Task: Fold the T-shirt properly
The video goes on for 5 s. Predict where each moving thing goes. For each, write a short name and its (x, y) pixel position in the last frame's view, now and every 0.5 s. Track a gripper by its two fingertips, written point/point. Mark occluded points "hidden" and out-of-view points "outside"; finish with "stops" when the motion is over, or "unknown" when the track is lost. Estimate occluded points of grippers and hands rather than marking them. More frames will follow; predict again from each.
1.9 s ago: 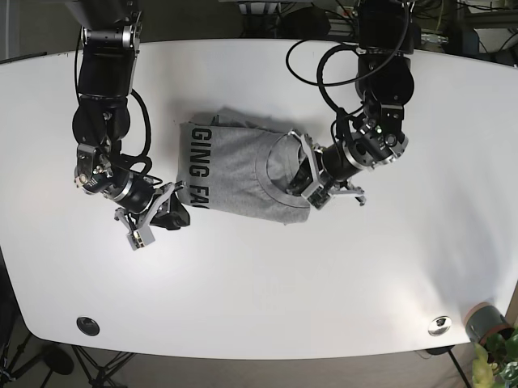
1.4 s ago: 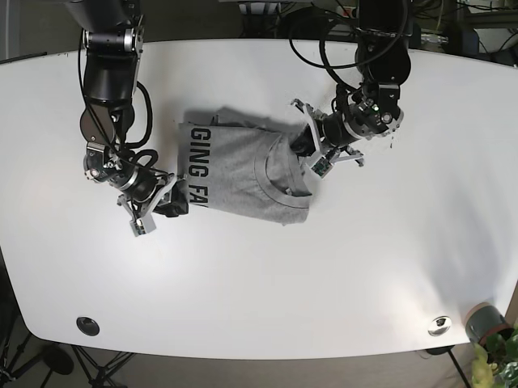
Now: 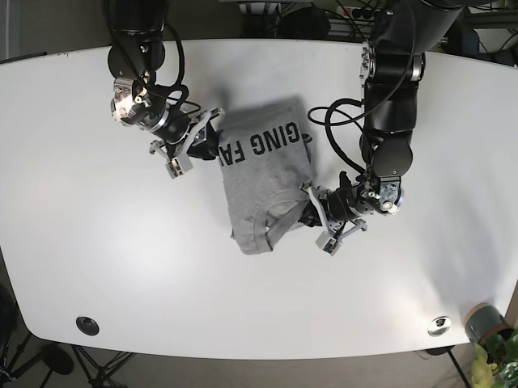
grey T-shirt with black lettering: (265, 174) (282, 179) (282, 179) (282, 179) (282, 178) (288, 185) (332, 194) (404, 189) (475, 164) (509, 147) (513, 145)
robot's left gripper: (303, 222)/(301, 221) (299, 234)/(296, 232) (337, 269)/(332, 266) (329, 264)/(297, 255) (307, 218)/(275, 212) (300, 187)/(272, 178) (337, 190)/(309, 180) (413, 184)/(388, 179) (491, 161)/(468, 156) outside/(514, 156) outside/(516, 197)
robot's right gripper: (220, 155)/(212, 158) (249, 148)/(242, 153) (231, 152)/(224, 157) (194, 178)/(186, 182) (184, 179)/(176, 182) (185, 178)/(177, 181) (185, 178)/(177, 181) (188, 178)/(180, 181) stops

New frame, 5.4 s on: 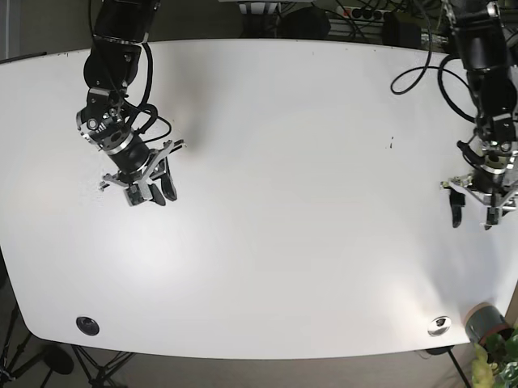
white T-shirt with cartoon print: hidden hidden (107, 384) (302, 277) (365, 248) stops
robot's left gripper: (487, 225)/(459, 223) (391, 201)/(361, 195) (370, 128)/(339, 119) (400, 107)/(369, 100) (412, 104)/(380, 99) (429, 129)/(398, 128) (440, 165)/(410, 168) (466, 188)/(437, 194) (466, 172)/(438, 178) (462, 158)/(433, 163) (457, 151)/(429, 156)
robot's right gripper: (172, 197)/(164, 201) (148, 186)/(139, 190) (145, 126)/(136, 129) (150, 88)/(142, 91) (153, 84)/(144, 86) (155, 110)/(147, 112) (168, 167)/(160, 171) (223, 217)/(213, 224) (273, 241)/(255, 252) (303, 228)/(286, 238) (306, 220)/(288, 228)

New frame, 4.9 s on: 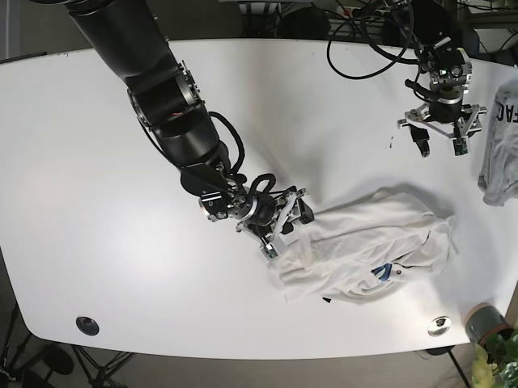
white T-shirt with cartoon print: (365, 248) (365, 248) (365, 248) (365, 248) (365, 248) (365, 248) (365, 248) (365, 248) (351, 241) (282, 205) (257, 182)
robot's left gripper: (457, 151)/(428, 156) (456, 151)/(428, 156) (457, 152)/(429, 157) (461, 171)/(432, 177) (454, 218)/(426, 224) (420, 261)/(394, 267) (411, 259)/(385, 264) (410, 243)/(385, 247) (386, 242)/(382, 241) (305, 214)/(301, 212) (276, 175)/(273, 173)
robot's right gripper: (308, 219)/(290, 227) (310, 220)/(291, 228) (295, 228)/(294, 228) (311, 221)/(310, 221) (296, 232)/(275, 240) (260, 232)/(238, 240) (240, 228)/(218, 235) (241, 228)/(219, 235) (239, 229)/(217, 235) (190, 248)/(167, 250) (172, 246)/(151, 247)

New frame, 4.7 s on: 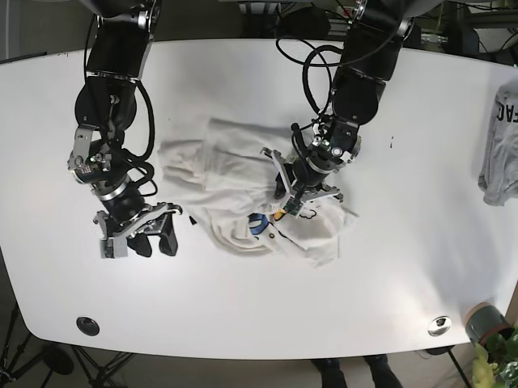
white T-shirt with cartoon print: (255, 191) (258, 177) (262, 173) (263, 175) (263, 175) (263, 175) (263, 175) (263, 175) (262, 175) (260, 179) (253, 208)
robot's left gripper: (286, 198)/(283, 196) (282, 177)/(278, 175) (314, 219)/(285, 205) (356, 218)/(325, 208) (372, 192)/(342, 184) (376, 190)/(345, 182) (376, 189)/(345, 181) (376, 188)/(345, 180) (353, 167)/(324, 157) (309, 171)/(281, 154) (317, 165)/(289, 150)
robot's right gripper: (177, 251)/(155, 252) (171, 246)/(150, 247) (185, 238)/(164, 240) (210, 230)/(191, 233) (236, 228)/(217, 232) (229, 233)/(203, 236) (227, 228)/(199, 231) (232, 225)/(217, 227) (228, 228)/(226, 229) (225, 233)/(223, 233) (228, 277)/(226, 278)

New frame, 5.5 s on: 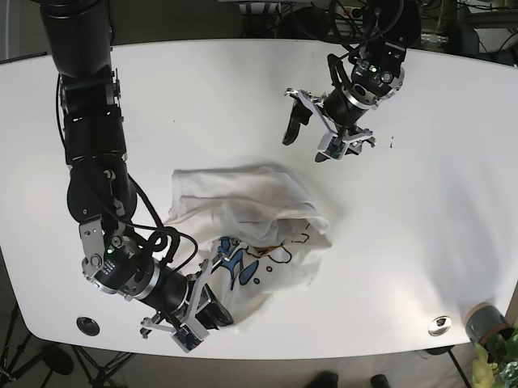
white T-shirt with cartoon print: (245, 236) (221, 276) (222, 304) (225, 307) (228, 310) (229, 310) (223, 312) (221, 311) (221, 310) (222, 310) (228, 314)
robot's left gripper: (323, 162)/(295, 147) (323, 175)/(293, 162) (313, 182)/(283, 171) (302, 178)/(273, 166) (302, 177)/(273, 165) (253, 191)/(227, 175) (225, 201)/(202, 184) (223, 218)/(199, 203) (225, 218)/(213, 211) (228, 216)/(227, 216) (283, 231)/(282, 231)
robot's right gripper: (228, 323)/(226, 325) outside outside outside outside outside outside outside outside outside outside

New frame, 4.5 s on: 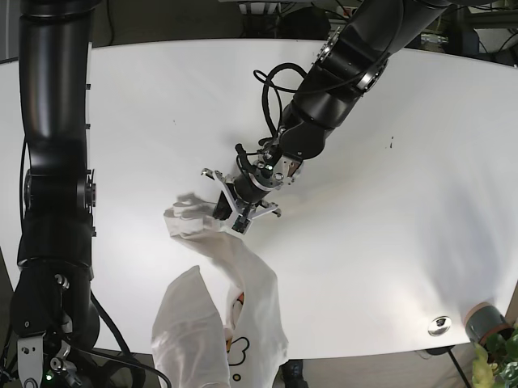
white T-shirt with cartoon print: (222, 310) (228, 314) (238, 323) (271, 322) (291, 301) (289, 271) (288, 233) (292, 202) (291, 176) (290, 160) (293, 153)
robot's left gripper: (228, 216)/(227, 216) (283, 231)/(282, 231) (355, 260)/(354, 260) (440, 280)/(439, 280) (482, 283)/(481, 284) (478, 265)/(477, 265) (468, 231)/(467, 232) (450, 184)/(449, 184) (457, 141)/(455, 141) (459, 126)/(458, 126) (464, 133)/(463, 133)
robot's right gripper: outside outside outside outside outside (153, 374)/(151, 375) (132, 296)/(130, 296) (132, 230)/(130, 231) (126, 179)/(125, 180) (135, 138)/(133, 139) (135, 137)/(134, 138)

